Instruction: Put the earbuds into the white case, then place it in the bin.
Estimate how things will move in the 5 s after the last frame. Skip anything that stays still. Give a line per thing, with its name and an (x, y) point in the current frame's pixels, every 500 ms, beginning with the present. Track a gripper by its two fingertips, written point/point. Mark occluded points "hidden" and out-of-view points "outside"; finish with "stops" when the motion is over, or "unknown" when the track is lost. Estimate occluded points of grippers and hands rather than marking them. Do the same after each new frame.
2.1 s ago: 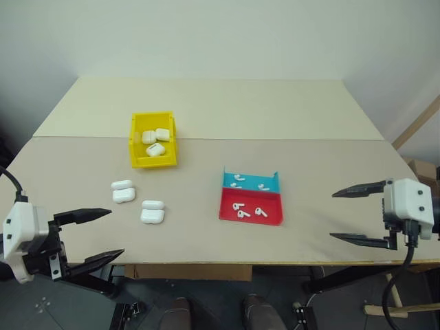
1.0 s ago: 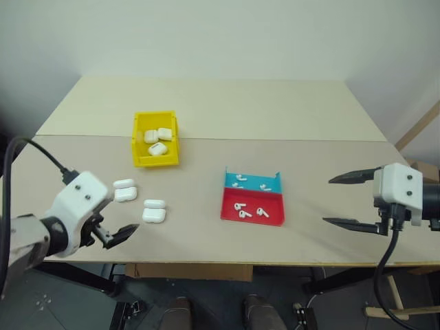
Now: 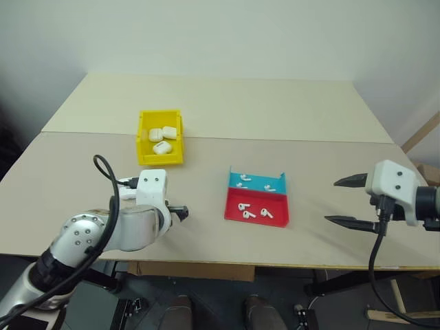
white earbud case: hidden (159, 210) (161, 209) (162, 209) (157, 206) (144, 190) (158, 166) (172, 186) (185, 206) (190, 217) (191, 223)
left gripper: (143, 206)/(187, 212) (137, 212)/(171, 214) (143, 210)/(175, 214) (146, 211)/(177, 215) (146, 208)/(170, 213) (135, 188)/(155, 200) (149, 162)/(172, 178) (163, 179)/(185, 200) (177, 197)/(198, 221) (183, 205)/(202, 233) (185, 210)/(203, 240)
right gripper: (333, 184)/(324, 217) (332, 189)/(324, 221) (330, 193)/(321, 224) (331, 194)/(321, 225) (332, 192)/(321, 223) (328, 179)/(317, 211) (318, 159)/(304, 192) (296, 174)/(285, 203) (274, 189)/(267, 214) (265, 196)/(262, 215) (264, 200)/(262, 215)

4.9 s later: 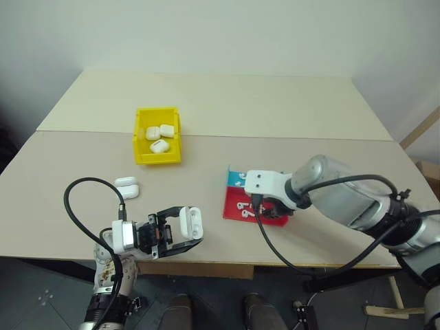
white earbud case: (191, 223) (191, 225) (190, 226) (192, 226) (192, 227) (193, 226) (192, 218) (189, 200) (193, 194) (195, 192) (198, 192)
white earbud: (264, 212) (263, 212) (262, 211) (262, 211) (261, 210) (261, 210) (263, 191) (267, 144) (261, 130) (234, 153) (211, 170)
left gripper: (185, 210)/(203, 239) (186, 212)/(203, 241) (186, 213)/(202, 242) (187, 213)/(203, 242) (188, 214)/(203, 242) (189, 214)/(204, 241) (187, 206)/(204, 234) (181, 189)/(205, 219) (185, 183)/(209, 214) (188, 182)/(211, 214) (191, 182)/(212, 215)
right gripper: (264, 199)/(262, 214) (263, 203)/(261, 218) (261, 204)/(260, 217) (262, 205)/(261, 214) (261, 206)/(259, 213) (261, 206)/(258, 213) (262, 186)/(259, 194) (267, 137)/(260, 149) (259, 122)/(252, 136) (230, 145)/(226, 160) (207, 161)/(204, 177)

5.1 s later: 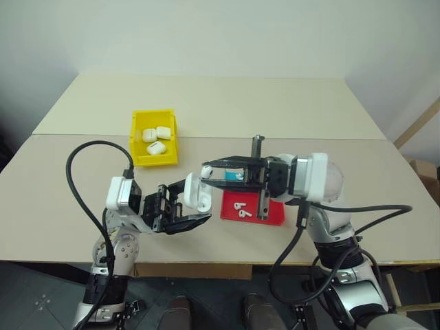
white earbud case: (198, 192) (199, 192) (200, 193) (200, 195) (192, 197) (172, 217) (176, 221) (179, 221) (182, 220) stops
white earbud: (206, 173) (202, 180) (204, 182) (207, 187) (198, 189) (176, 208) (180, 213) (182, 213) (185, 211) stops
left gripper: (191, 182)/(212, 215) (192, 182)/(213, 214) (193, 183)/(214, 216) (194, 184)/(214, 218) (186, 185)/(205, 218) (166, 204)/(184, 234) (170, 209)/(189, 238) (172, 208)/(192, 238) (176, 207)/(195, 236) stops
right gripper: (202, 164)/(200, 180) (198, 172)/(197, 187) (201, 171)/(200, 190) (205, 164)/(204, 194) (218, 157)/(217, 183) (255, 160)/(254, 176) (262, 165)/(261, 181) (263, 169)/(261, 182) stops

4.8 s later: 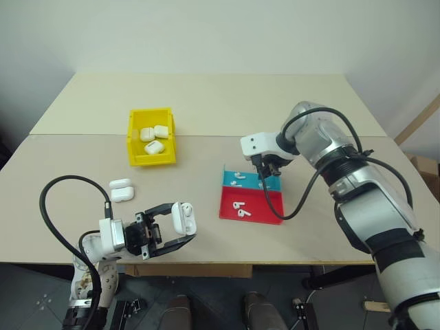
right gripper: (261, 168)/(258, 179) (261, 173)/(259, 183) (262, 177)/(260, 186) (263, 179)/(261, 188) (262, 180)/(260, 188) (259, 179)/(257, 187) (249, 175)/(247, 184) (239, 171)/(236, 180) (234, 170)/(232, 180) stops

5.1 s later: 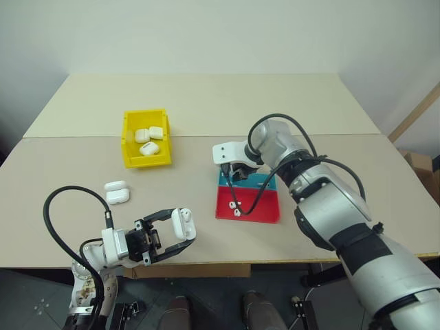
white earbud case: (184, 224) (184, 223) (184, 223) (192, 203) (218, 183) (221, 180) (223, 177) (223, 177) (223, 176) (223, 176) (226, 175)
white earbud: (186, 216) (186, 214) (186, 214) (195, 195) (222, 175) (225, 171) (227, 168) (228, 168) stops
white earbud: hidden hidden hidden (248, 136) (278, 137) (257, 153) (236, 170) (228, 179) (227, 182) (229, 184) (232, 182)
left gripper: (177, 212)/(195, 239) (177, 211)/(195, 237) (177, 211)/(195, 237) (184, 193)/(206, 219) (210, 174)/(232, 204) (213, 171)/(235, 201) (214, 170)/(237, 199) (215, 170)/(237, 199) (215, 170)/(237, 199) (214, 169)/(236, 198) (219, 166)/(238, 195)
right gripper: (234, 173)/(232, 181) (235, 173)/(234, 179) (235, 173)/(234, 179) (250, 131)/(245, 142) (278, 131)/(272, 145) (256, 146)/(251, 162) (236, 162)/(232, 179) (228, 171)/(223, 188) (226, 173)/(221, 197) (226, 172)/(220, 206) (225, 162)/(220, 185)

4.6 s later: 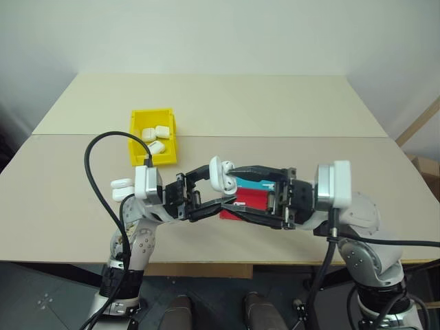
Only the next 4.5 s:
white earbud case: (223, 176) (227, 174) (231, 173) (233, 173) (232, 172) (200, 139) (152, 107) (151, 134) hidden (151, 153)
white earbud: (229, 184) (233, 181) (237, 179) (238, 179) hidden hidden hidden hidden hidden hidden
left gripper: (214, 169)/(236, 198) (220, 166)/(239, 194) (226, 162)/(241, 190) (228, 162)/(241, 190) (227, 160)/(240, 187) (192, 134)/(209, 150) (141, 111)/(166, 111) (139, 133)/(169, 133) (138, 130)/(177, 134) (140, 179)/(158, 204)
right gripper: (226, 171)/(220, 205) (225, 159)/(220, 180) (223, 147)/(221, 155) (215, 160)/(213, 165) (221, 147)/(218, 151) (241, 139)/(239, 144) (262, 156)/(261, 159) (266, 158)/(266, 161) (279, 169)/(278, 171) (321, 197)/(320, 199)

